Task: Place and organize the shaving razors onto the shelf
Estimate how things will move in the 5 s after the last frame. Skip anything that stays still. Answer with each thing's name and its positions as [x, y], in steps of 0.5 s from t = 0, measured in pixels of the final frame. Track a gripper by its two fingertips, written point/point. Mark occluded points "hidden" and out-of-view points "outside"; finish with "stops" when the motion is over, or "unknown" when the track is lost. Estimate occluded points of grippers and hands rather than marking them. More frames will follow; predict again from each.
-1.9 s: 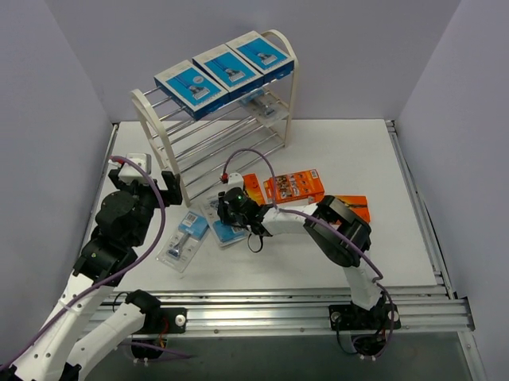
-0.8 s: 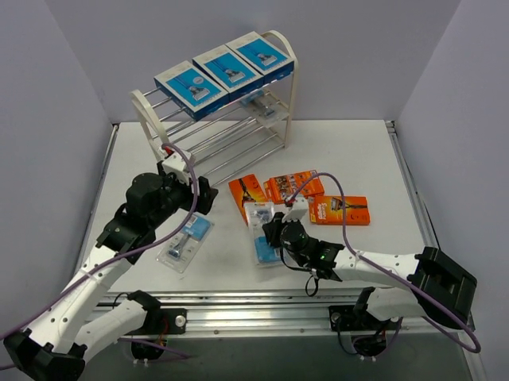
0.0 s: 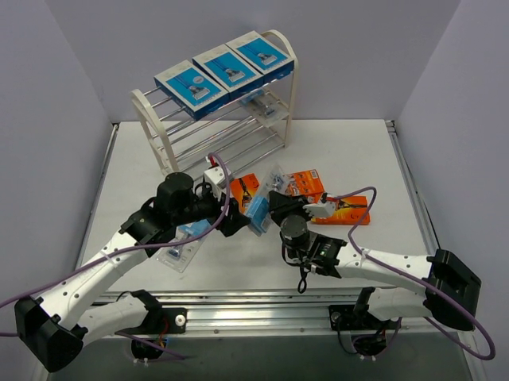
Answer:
clear and blue razor blister pack: [266, 200] [262, 199] [262, 196] [238, 188] [242, 195] [262, 219] [257, 221] [258, 235] [256, 237] [258, 238] [260, 239]
robot's left gripper: [233, 202]/[250, 220] [238, 206]/[254, 225] [237, 207]/[245, 215] [225, 202]/[231, 207] [224, 208]/[229, 214] [239, 228]/[242, 236] [234, 232]/[236, 241] [231, 242]/[232, 251] [231, 244]/[232, 253] [232, 244]/[233, 253] [235, 245]/[236, 253]
robot's right gripper: [272, 192]/[273, 193] [267, 192]/[268, 193] [267, 193]/[267, 194] [281, 195]/[285, 201] [292, 190]/[305, 196] [288, 213]/[298, 203] [284, 231]/[289, 218] [288, 233]/[293, 216] [276, 244]/[276, 239] [281, 248]/[280, 237] [282, 244]/[283, 234]

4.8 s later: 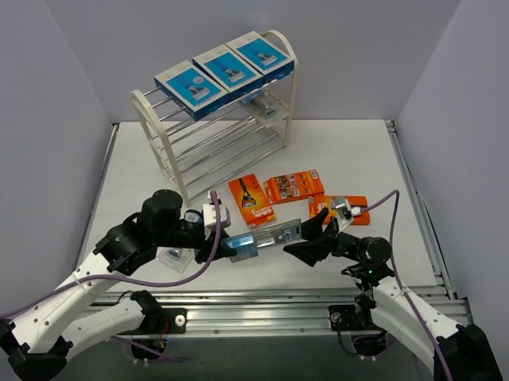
clear and blue razor blister pack: [262, 240] [258, 237] [257, 233] [258, 227] [261, 222] [263, 212] [267, 199] [272, 178] [273, 158] [258, 136] [241, 125]
robot's left gripper: [235, 245]/[237, 253] [231, 240]/[233, 248] [231, 232]/[234, 238] [234, 225]/[238, 230] [224, 206]/[237, 215] [217, 197]/[233, 204] [189, 185]/[211, 196] [163, 192]/[191, 199] [164, 194]/[192, 200] [163, 194]/[192, 201] [167, 195]/[195, 203]
robot's right gripper: [284, 246]/[284, 232] [281, 241]/[281, 236] [281, 239]/[282, 237] [282, 236]/[283, 235] [283, 237]/[283, 236] [283, 234]/[283, 233] [287, 219]/[287, 218] [291, 199]/[291, 198] [281, 178]/[282, 178] [261, 155]/[262, 155] [243, 142]/[244, 142]

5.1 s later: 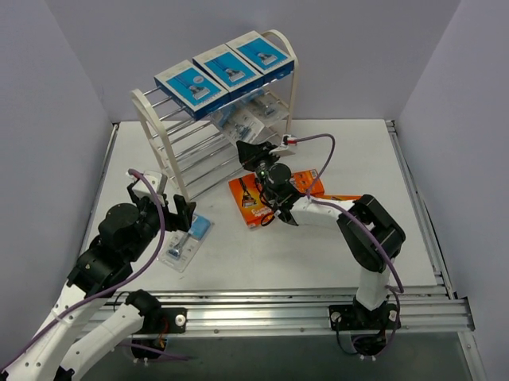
clear and blue razor blister pack: [237, 122] [228, 121] [230, 118] [232, 116] [233, 114] [230, 111] [229, 111] [228, 112] [227, 113] [227, 115] [227, 120]
robot's right gripper: [238, 141]/[239, 141] [229, 138]/[230, 139] [228, 135]/[228, 135] [230, 129]/[231, 130] [226, 124]/[227, 125] [223, 120]/[225, 124] [224, 120]/[228, 126] [225, 124]/[231, 131] [221, 127]/[230, 134] [219, 131]/[230, 138] [219, 143]/[233, 150]

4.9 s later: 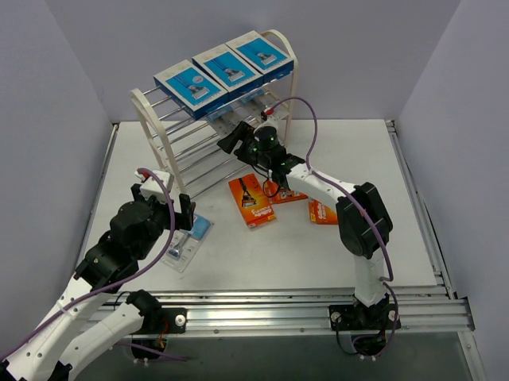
robot's right gripper: [219, 142]/[233, 149] [224, 138]/[238, 145] [248, 133]/[261, 137] [242, 137]/[255, 135] [234, 134]/[252, 130] [229, 133]/[247, 128] [226, 132]/[245, 126] [229, 132]/[244, 127] [232, 131]/[247, 127] [238, 128]/[253, 124] [241, 127]/[257, 123]

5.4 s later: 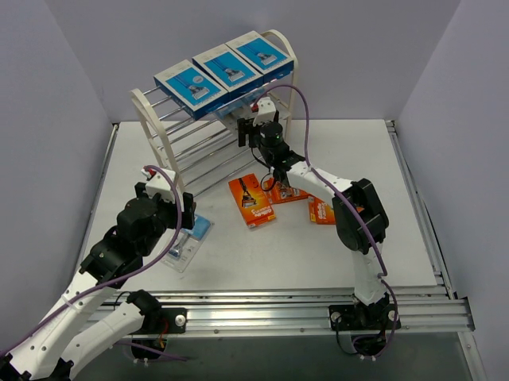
robot's left gripper: [166, 196]/[195, 203] [165, 196]/[195, 203] [165, 196]/[195, 203] [162, 196]/[192, 202] [155, 196]/[185, 201] [145, 198]/[177, 201] [135, 198]/[167, 200] [129, 200]/[160, 202] [131, 200]/[163, 203] stops
robot's right gripper: [241, 126]/[259, 122] [239, 126]/[259, 121] [241, 124]/[263, 119] [250, 130]/[274, 125] [214, 239]/[233, 227] [184, 257]/[200, 248] [169, 253]/[187, 248] [172, 249]/[190, 247] [169, 245]/[183, 244] [178, 239]/[188, 240] [182, 239]/[191, 239]

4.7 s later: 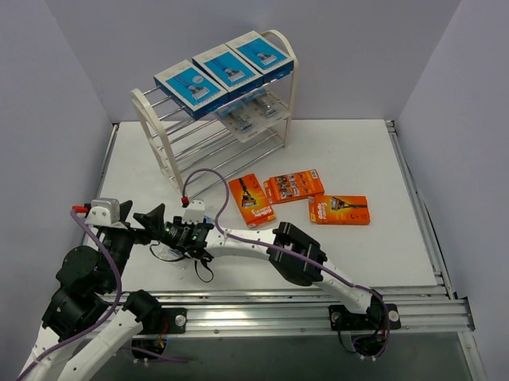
clear and blue razor blister pack: [188, 240] [196, 246] [215, 262] [228, 274] stops
robot's right gripper: [179, 238]/[190, 239] [193, 242]/[198, 242] [214, 255]/[217, 254] [229, 275]/[230, 273] [234, 269]/[242, 254] [242, 258]/[267, 246] [243, 274]/[262, 274] [245, 294]/[262, 295] [245, 295]/[261, 298] [247, 294]/[257, 298] [247, 294]/[253, 297]

